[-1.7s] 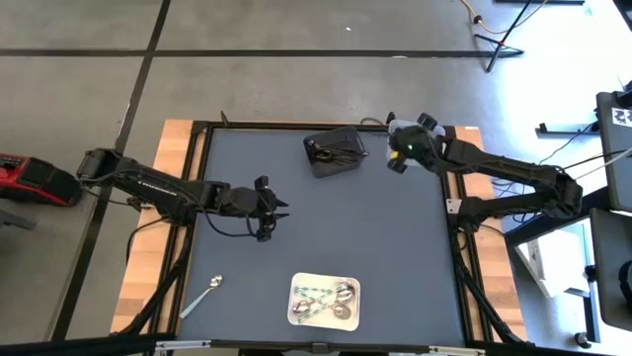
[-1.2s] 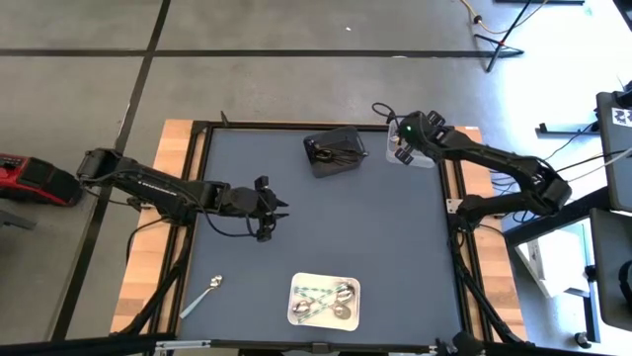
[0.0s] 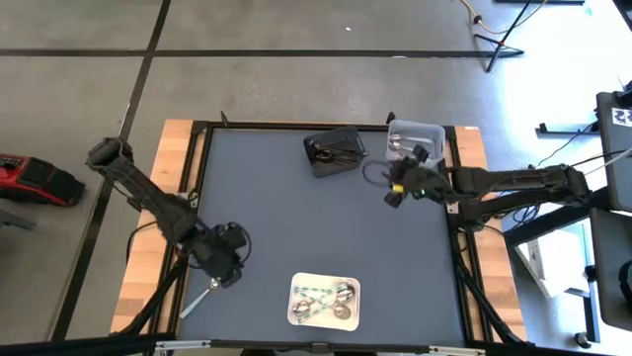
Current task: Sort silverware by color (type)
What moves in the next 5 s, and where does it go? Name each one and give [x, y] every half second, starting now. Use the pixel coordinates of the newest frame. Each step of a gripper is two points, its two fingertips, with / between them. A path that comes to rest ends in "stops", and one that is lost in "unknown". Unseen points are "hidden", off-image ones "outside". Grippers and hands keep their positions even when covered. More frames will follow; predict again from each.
spoon with pale blue handle: [201, 296] [201, 296] [201, 296] [201, 296] hidden hidden hidden hidden hidden [334, 176] hidden
robot's left gripper: [242, 259]/[244, 265] [213, 284]/[218, 289] [200, 293]/[204, 298] [205, 293]/[206, 294] [243, 273]/[244, 275] [292, 235]/[293, 237] [306, 206]/[307, 207] [310, 203]/[311, 205] [312, 205]/[312, 207] [298, 209]/[300, 217] [274, 204]/[276, 212]
robot's right gripper: [383, 170]/[388, 161] [371, 219]/[373, 208] [378, 255]/[377, 243] [374, 269]/[373, 256] [367, 261]/[367, 248] [348, 249]/[347, 234] [331, 224]/[334, 200] [312, 211]/[315, 197] [314, 202]/[314, 202] [332, 184]/[332, 184] [389, 130]/[389, 130]

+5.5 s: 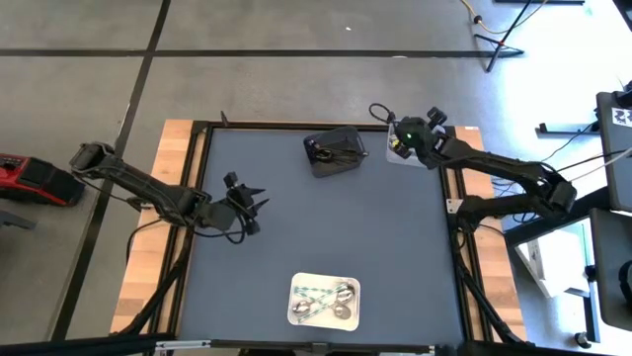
robot's left gripper: [266, 191]/[269, 199] [266, 192]/[270, 200] [268, 183]/[270, 191] [262, 176]/[264, 184] [258, 187]/[259, 193] [258, 195]/[258, 195] [257, 195]/[257, 195] [257, 196]/[257, 197] [254, 197]/[254, 198] stops
robot's right gripper: [414, 121]/[414, 121] [421, 128]/[424, 125] [393, 128]/[402, 118] [372, 151]/[376, 140] [381, 166]/[383, 160] [397, 171]/[397, 171] [400, 174]/[400, 174] [398, 184]/[398, 184] [396, 190]/[396, 189] stops

